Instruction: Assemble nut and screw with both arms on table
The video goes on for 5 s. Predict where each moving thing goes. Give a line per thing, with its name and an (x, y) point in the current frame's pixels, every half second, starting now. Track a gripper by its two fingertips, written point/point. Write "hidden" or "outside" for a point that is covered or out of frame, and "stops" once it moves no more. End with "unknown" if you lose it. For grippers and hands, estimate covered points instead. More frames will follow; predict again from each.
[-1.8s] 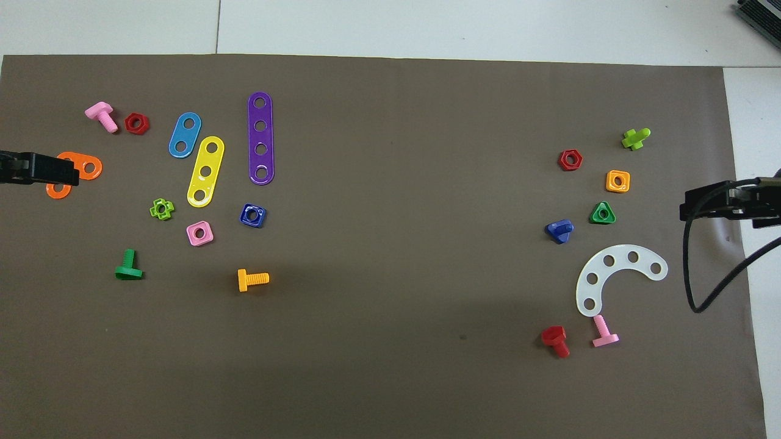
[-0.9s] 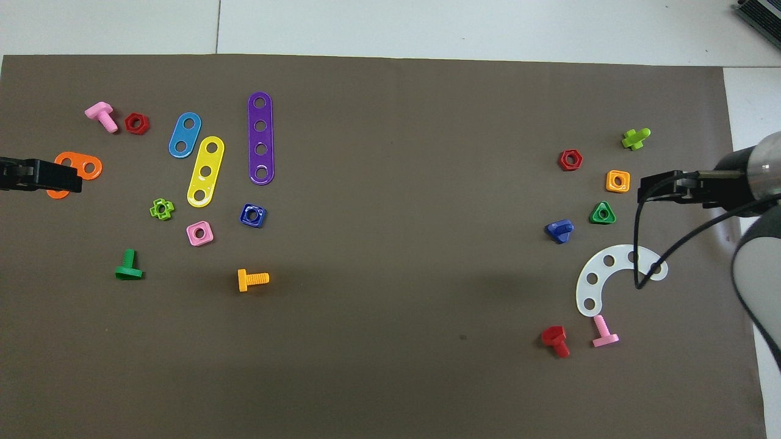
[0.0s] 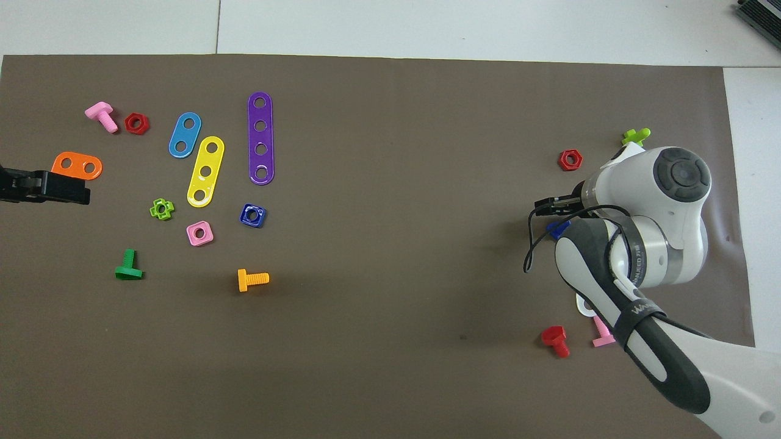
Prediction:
blue triangular-head screw: (559, 230) (559, 230) (559, 230) (559, 230) (543, 222) (477, 209) (410, 210) hidden hidden (376, 216) (376, 216)
robot's left gripper: (80, 195)/(13, 193) (82, 197)/(15, 195) (79, 196)/(13, 196) (80, 197)/(13, 196) (80, 197)/(14, 196) (86, 197)/(21, 195) (107, 194)/(42, 194) (127, 182)/(66, 183) (132, 180)/(71, 181) (171, 176)/(113, 178) (219, 162)/(167, 165)
robot's right gripper: (586, 206)/(543, 210) (579, 217)/(545, 222) (573, 226)/(552, 229) (565, 230)/(556, 231) (559, 218)/(550, 218) (479, 205)/(469, 204) (404, 208)/(395, 206) (381, 218)/(372, 216) (380, 217)/(372, 215) (392, 215)/(360, 208) (473, 164)/(427, 146)

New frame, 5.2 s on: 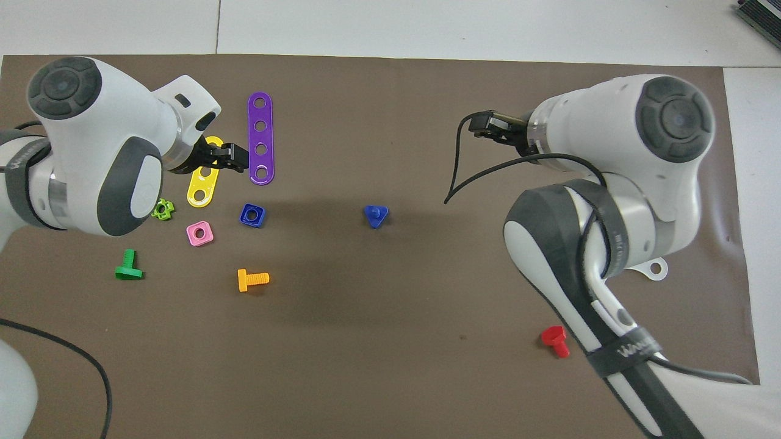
blue square nut: (253, 216) (253, 216) (253, 216) (253, 216) (253, 216) (253, 216) (253, 216) (253, 216) (253, 216) (258, 210) (287, 200)
robot's left gripper: (237, 164)/(188, 165) (256, 178)/(214, 177) (274, 199)/(234, 195) (271, 207)/(233, 199) (267, 217)/(231, 205) (262, 219)/(229, 208) (262, 219)/(233, 209) (262, 219)/(237, 211) (260, 217)/(240, 211) (263, 215)/(243, 210) (295, 197)/(273, 195)
robot's right gripper: (529, 149)/(481, 131) (665, 163)/(608, 150) (740, 209)/(675, 201) (738, 214)/(673, 207) (737, 214)/(672, 208) (752, 219)/(683, 213) stops

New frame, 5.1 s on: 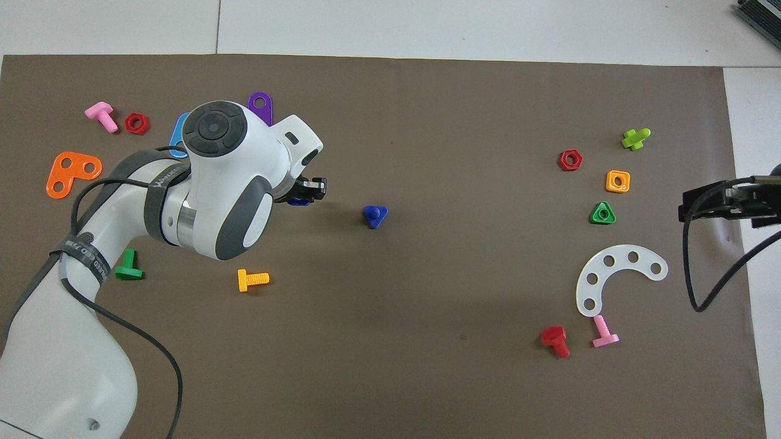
blue square nut: (299, 196) (353, 204) (376, 205) (377, 205) (377, 205) (377, 208) stops
robot's left gripper: (310, 195)/(288, 194) (361, 204)/(338, 205) (383, 202)/(360, 202) (383, 200)/(361, 200) (383, 197)/(361, 198) (382, 200)/(360, 201) (382, 203)/(361, 203) stops

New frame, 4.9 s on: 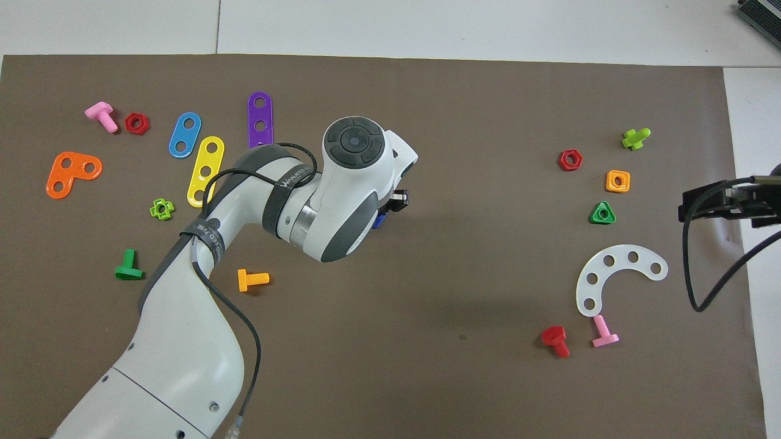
robot's left gripper: (382, 208)/(360, 208) (382, 207)/(360, 208) (387, 203)/(365, 204) (387, 203)/(366, 204) (383, 209)/(361, 210) (386, 206)/(364, 208) (386, 208)/(365, 209) (390, 208)/(361, 209) (384, 202)/(354, 204) (323, 159)/(289, 165) (189, 146)/(151, 148)

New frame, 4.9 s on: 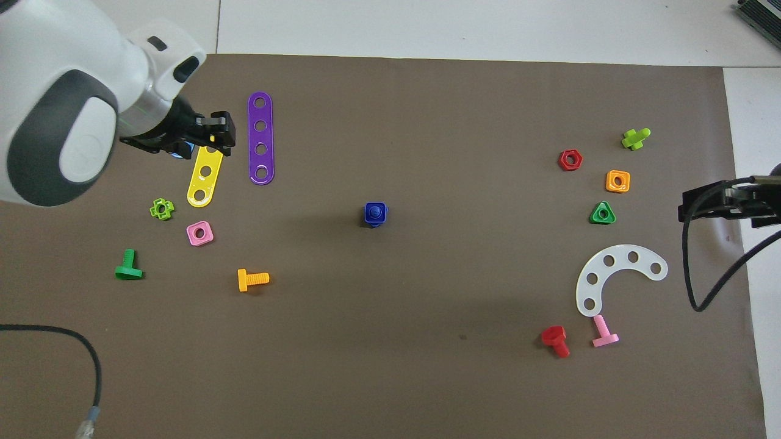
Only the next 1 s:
robot's left gripper: (228, 148)/(191, 151) (123, 157)/(64, 158) (105, 167)/(37, 169)

